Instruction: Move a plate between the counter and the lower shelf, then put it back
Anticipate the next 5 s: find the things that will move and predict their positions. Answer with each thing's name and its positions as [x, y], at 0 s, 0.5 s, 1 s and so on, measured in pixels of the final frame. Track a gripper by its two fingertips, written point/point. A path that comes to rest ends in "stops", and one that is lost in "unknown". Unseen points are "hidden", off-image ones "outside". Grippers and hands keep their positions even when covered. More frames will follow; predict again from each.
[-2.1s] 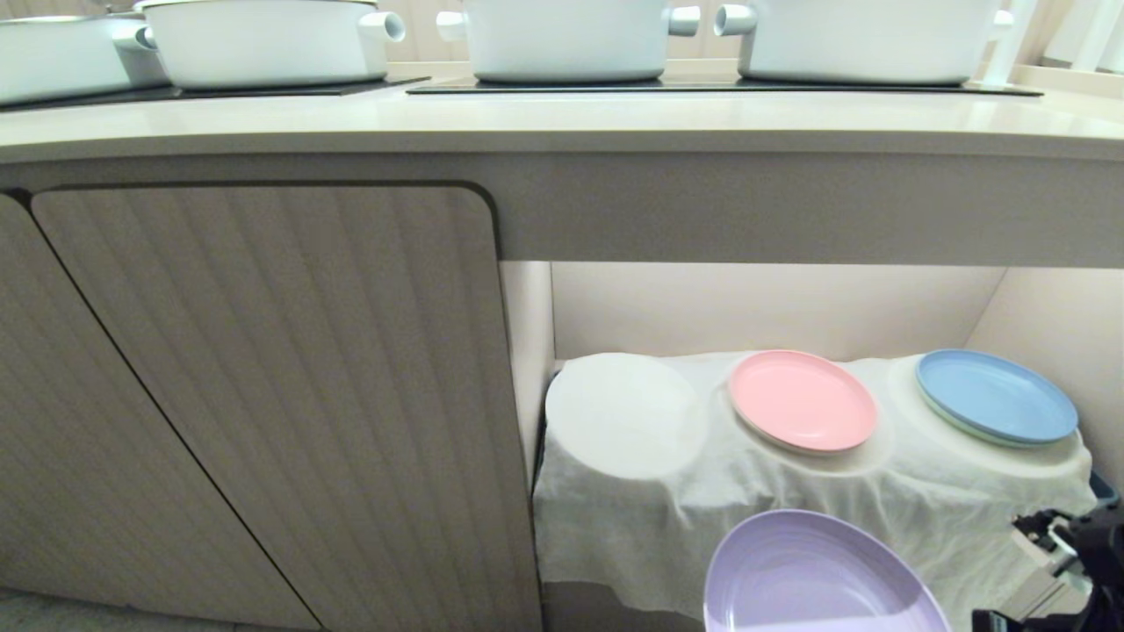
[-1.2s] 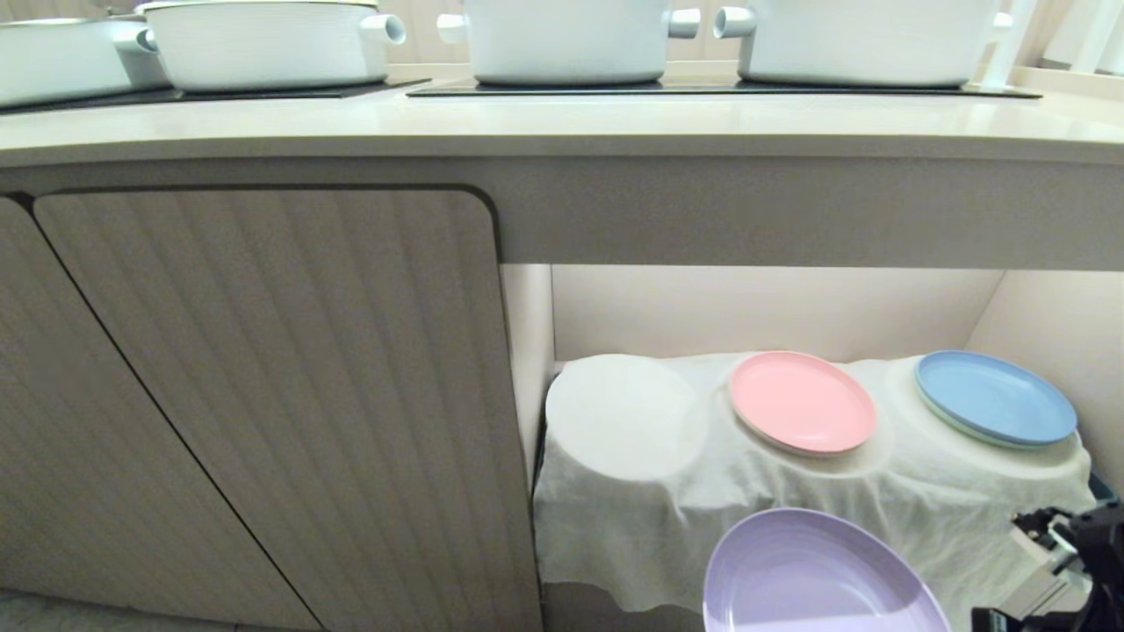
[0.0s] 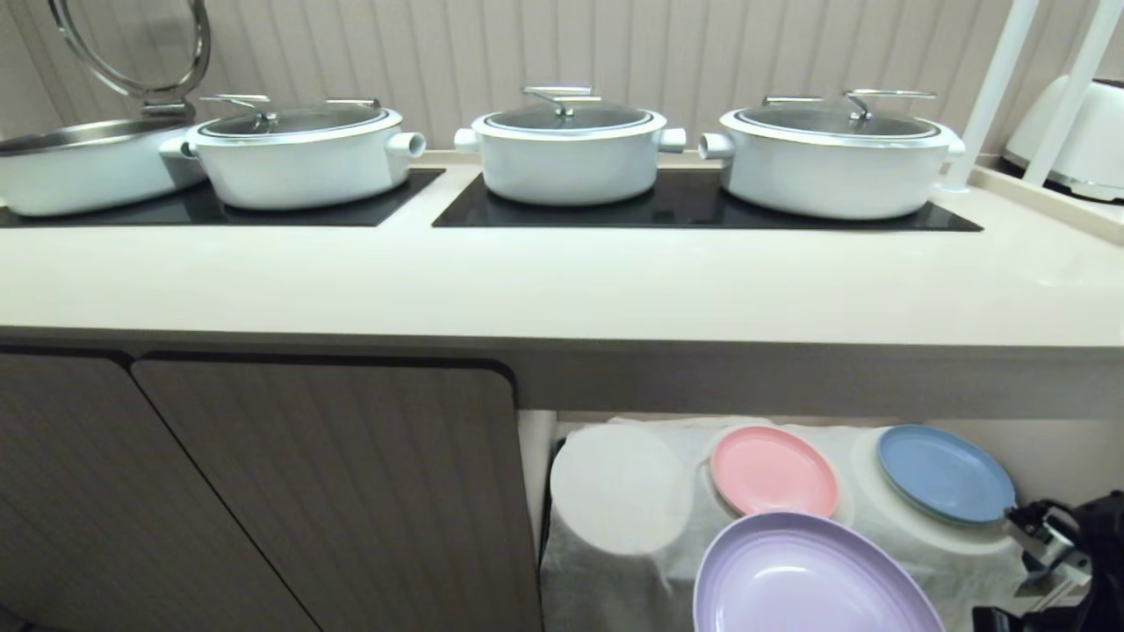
purple plate: [822, 627] [819, 628] [816, 630] [815, 630] [816, 630] [820, 629] [823, 628] [836, 627] [850, 627] stops

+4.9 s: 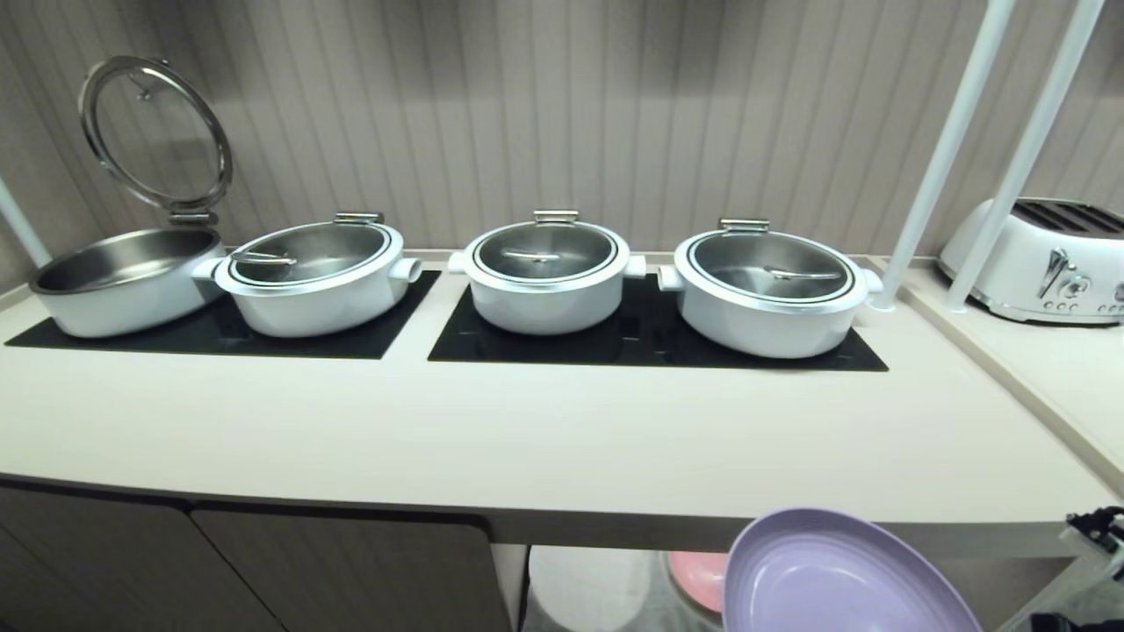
purple plate: [857, 625] [858, 624] [859, 623] [861, 623] [863, 622] [866, 620] [863, 604] [823, 550] [758, 499] [687, 455] [659, 447]
robot's right gripper: outside outside outside outside outside outside outside [930, 576]/[935, 579] [827, 500]/[831, 502] [752, 461]/[756, 463] [727, 456]/[731, 458]

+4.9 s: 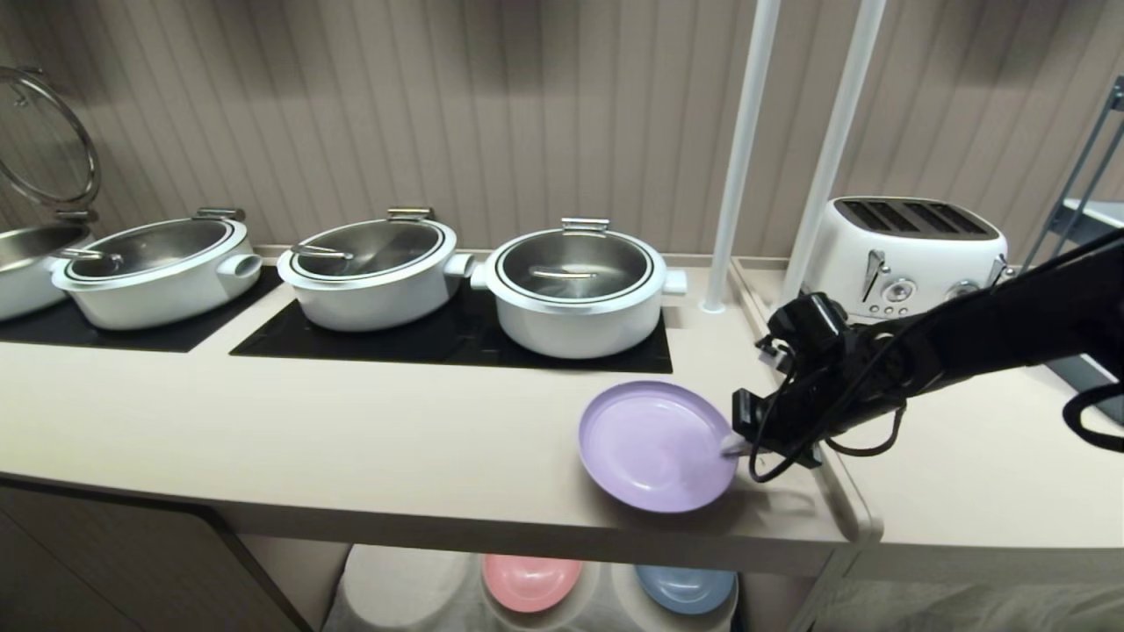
robot's right gripper: [727, 453]/[731, 455] [727, 459]/[731, 461] [727, 461]/[731, 462] [725, 457]/[729, 459] [725, 457]/[729, 459] [720, 447]/[724, 449] [719, 444]/[723, 446] [702, 432]/[740, 453] [699, 418]/[753, 446] [712, 400]/[775, 432] [746, 399]/[818, 433]

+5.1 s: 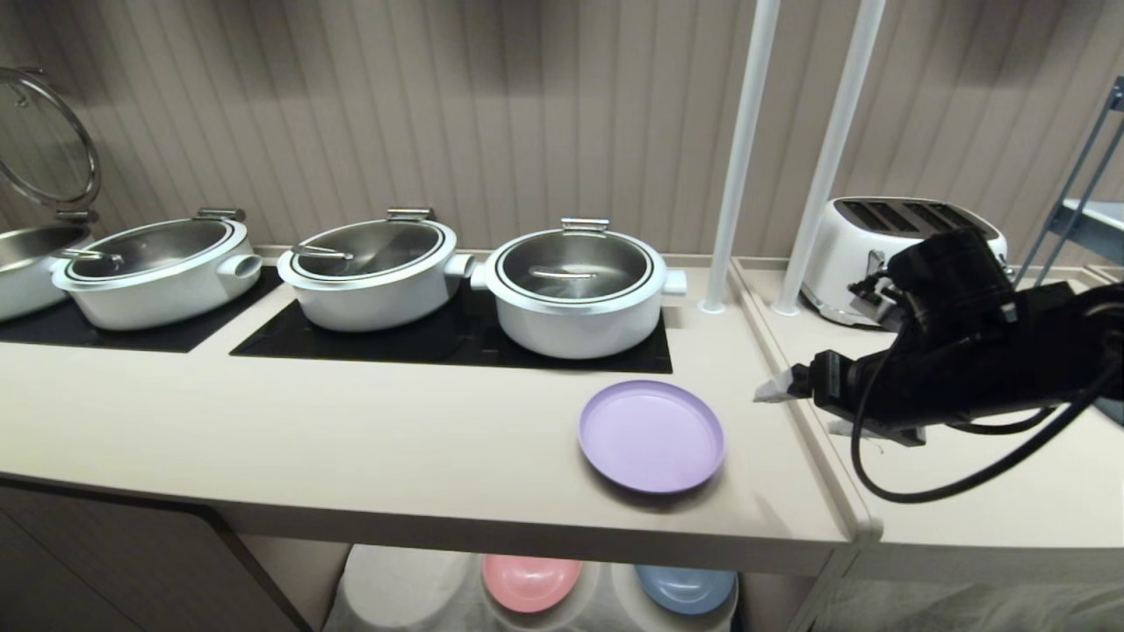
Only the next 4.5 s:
robot's right gripper: [760, 402]/[836, 433] [820, 417]/[864, 432] [900, 355]/[903, 356] [1026, 424]/[1030, 424] [1082, 508]/[1086, 508] outside outside outside stops

